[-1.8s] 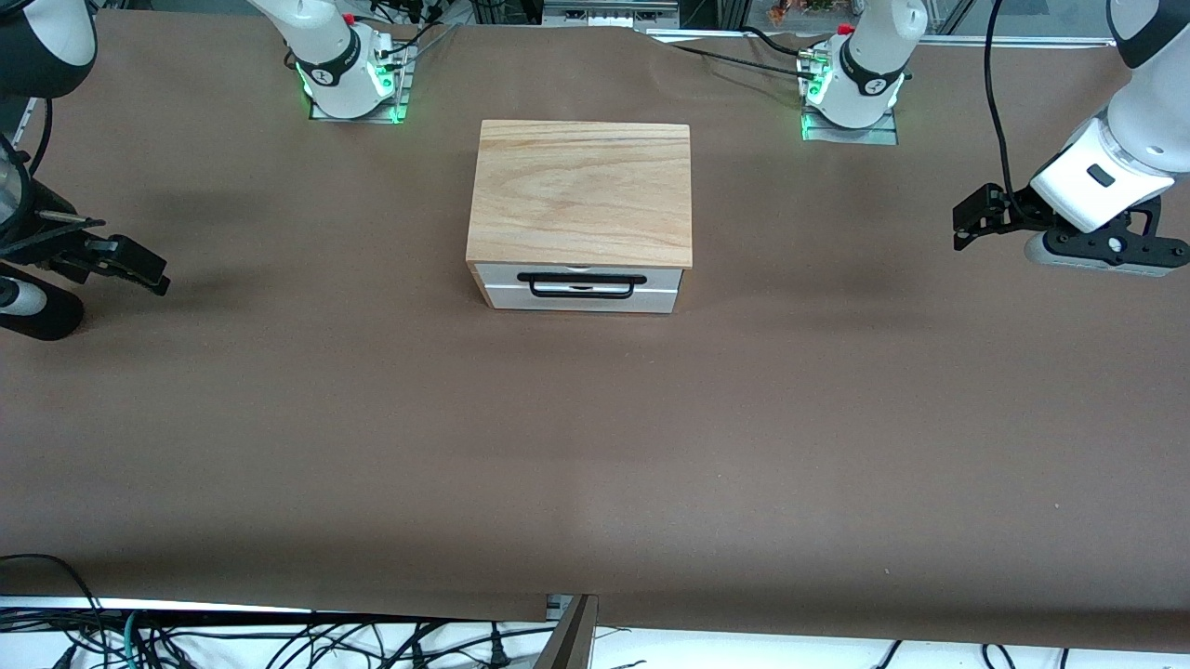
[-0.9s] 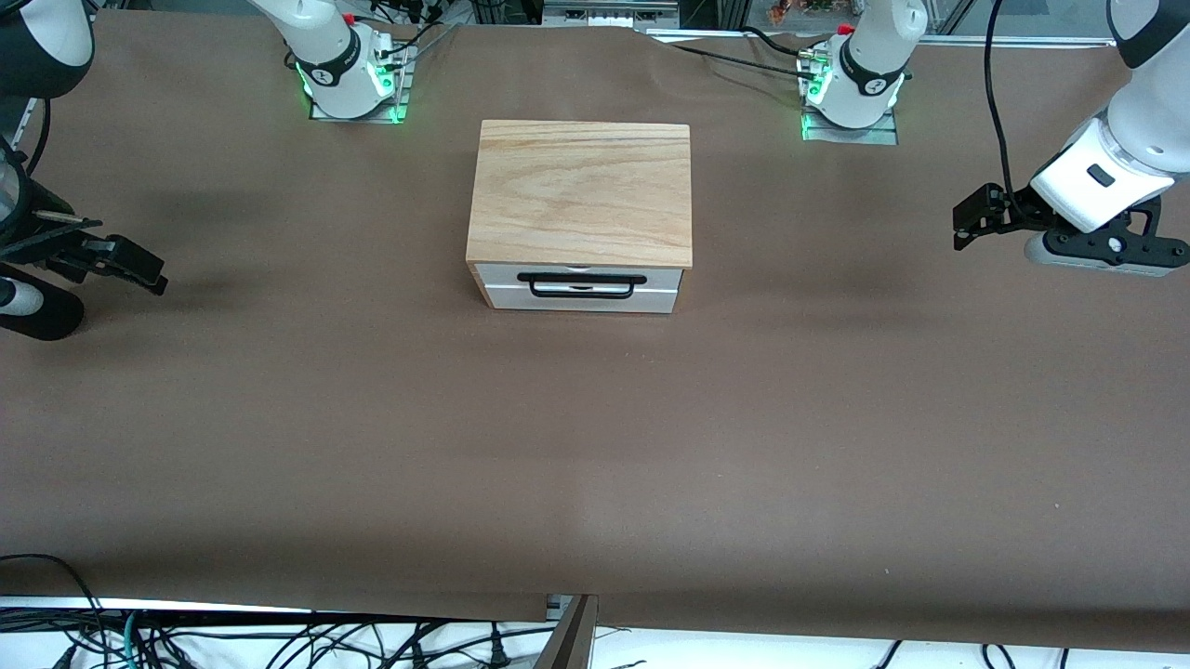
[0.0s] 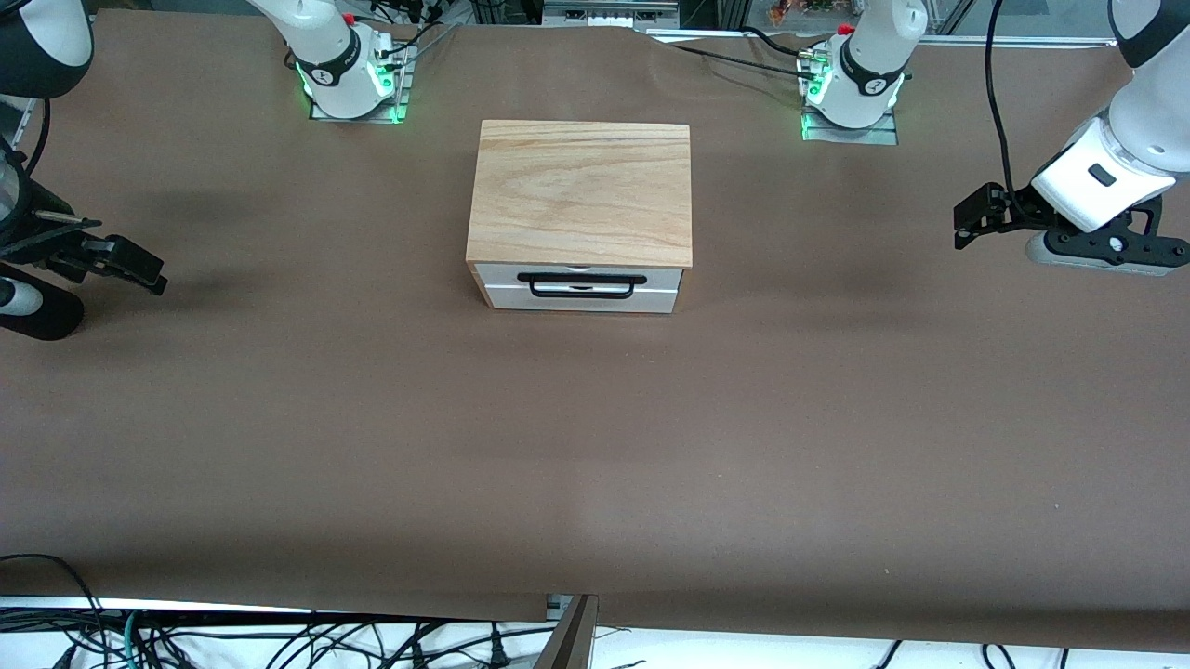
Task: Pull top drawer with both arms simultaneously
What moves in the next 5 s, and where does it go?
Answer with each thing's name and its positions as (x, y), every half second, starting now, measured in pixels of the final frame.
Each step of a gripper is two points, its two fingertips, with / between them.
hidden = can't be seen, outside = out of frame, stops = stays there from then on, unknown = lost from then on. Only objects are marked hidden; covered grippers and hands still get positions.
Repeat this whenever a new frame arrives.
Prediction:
robot's left gripper: (958, 242)/(1032, 251) (959, 242)/(1032, 251) (958, 241)/(1032, 250) (955, 241)/(1028, 249) (882, 258)/(942, 270) (768, 280)/(806, 297) (694, 315)/(704, 332) (639, 312)/(644, 328) (617, 291)/(620, 306) (611, 285)/(612, 293) (612, 288)/(612, 292)
robot's right gripper: (86, 277)/(158, 288) (86, 277)/(158, 288) (86, 277)/(158, 288) (86, 277)/(158, 288) (144, 290)/(212, 297) (282, 303)/(332, 306) (364, 332)/(388, 323) (438, 334)/(438, 314) (492, 327)/(488, 301) (539, 318)/(537, 294) (542, 306)/(540, 283)

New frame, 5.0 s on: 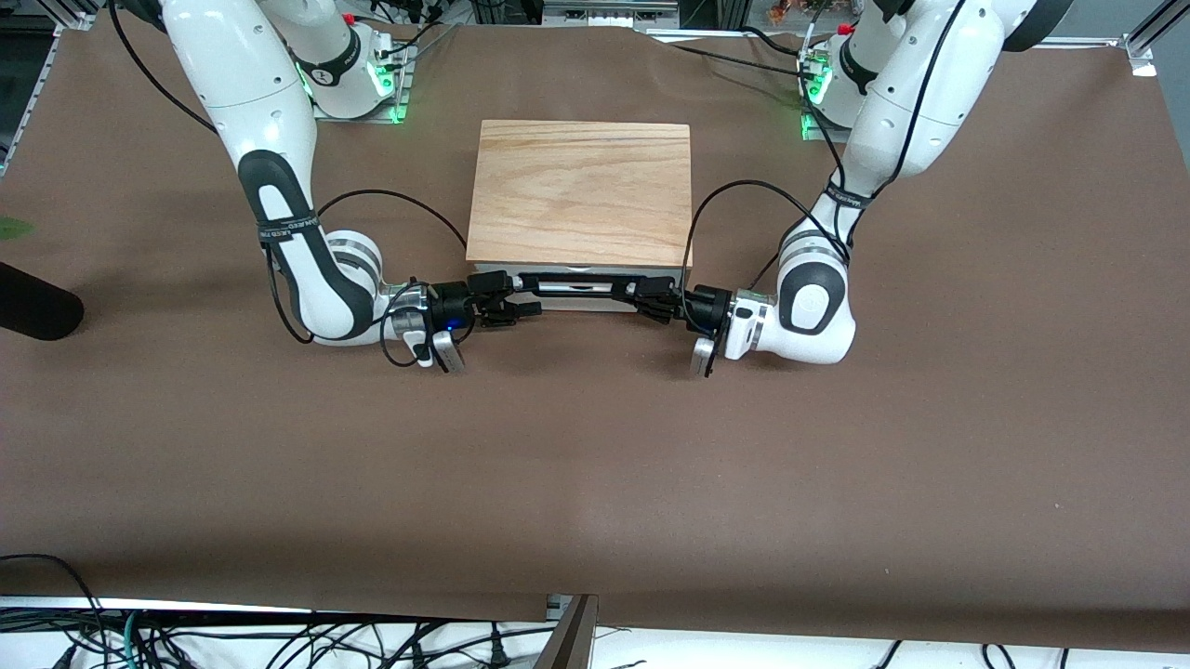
wooden top drawer with white front and black handle: (580, 214) (580, 214) (580, 214) (580, 214) (579, 224) (578, 244) (576, 273) (574, 296) (573, 307) stops
robot's left gripper: (612, 288)/(612, 292) (612, 288)/(612, 292) (612, 288)/(612, 292) (612, 288)/(612, 292) (610, 295)/(611, 299) (609, 322)/(610, 326) (607, 352)/(608, 355) (604, 377)/(605, 380) (599, 374)/(604, 381) (603, 371)/(611, 381) (621, 373)/(638, 383)
robot's right gripper: (542, 305)/(540, 282) (546, 296)/(544, 279) (548, 291)/(547, 283) (548, 290)/(547, 285) (547, 297)/(546, 293) (544, 325)/(544, 320) (541, 354)/(540, 350) (538, 379)/(538, 375) (534, 403)/(535, 399) (482, 436)/(486, 426) (420, 430)/(445, 418)

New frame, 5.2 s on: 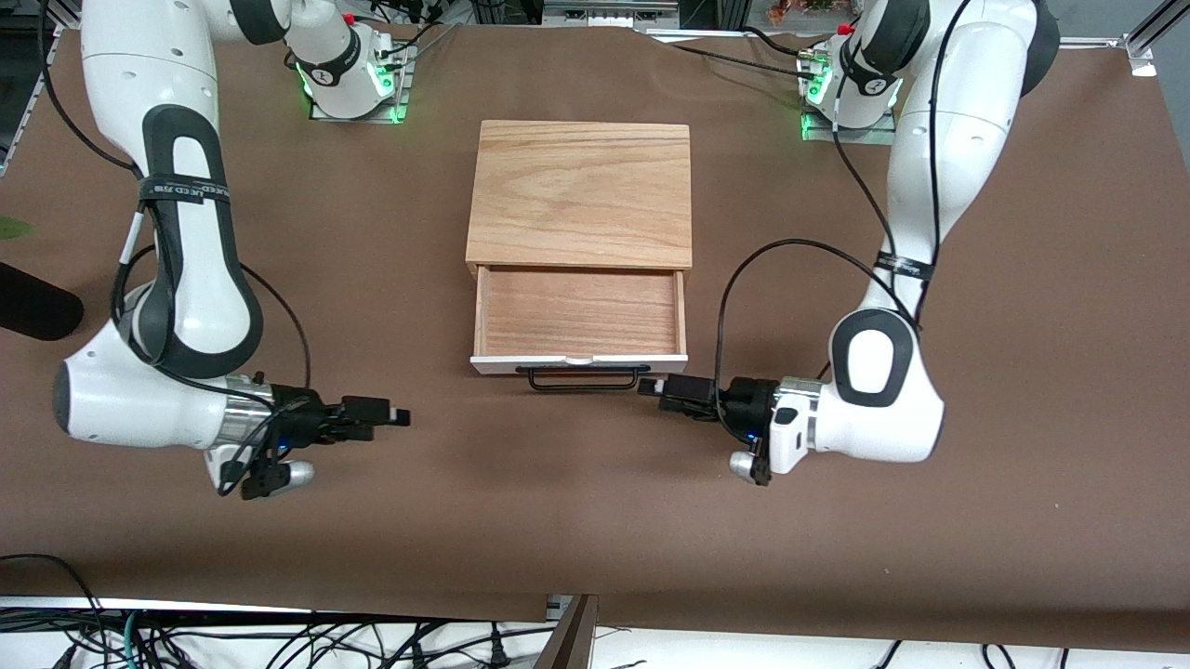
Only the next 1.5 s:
robot's left gripper: (641, 385)/(660, 400) (702, 393)/(737, 420) (837, 379)/(890, 411) (922, 341)/(990, 369)
robot's right gripper: (371, 433)/(405, 419) (277, 428)/(321, 417) (146, 393)/(211, 379) (50, 337)/(130, 322)

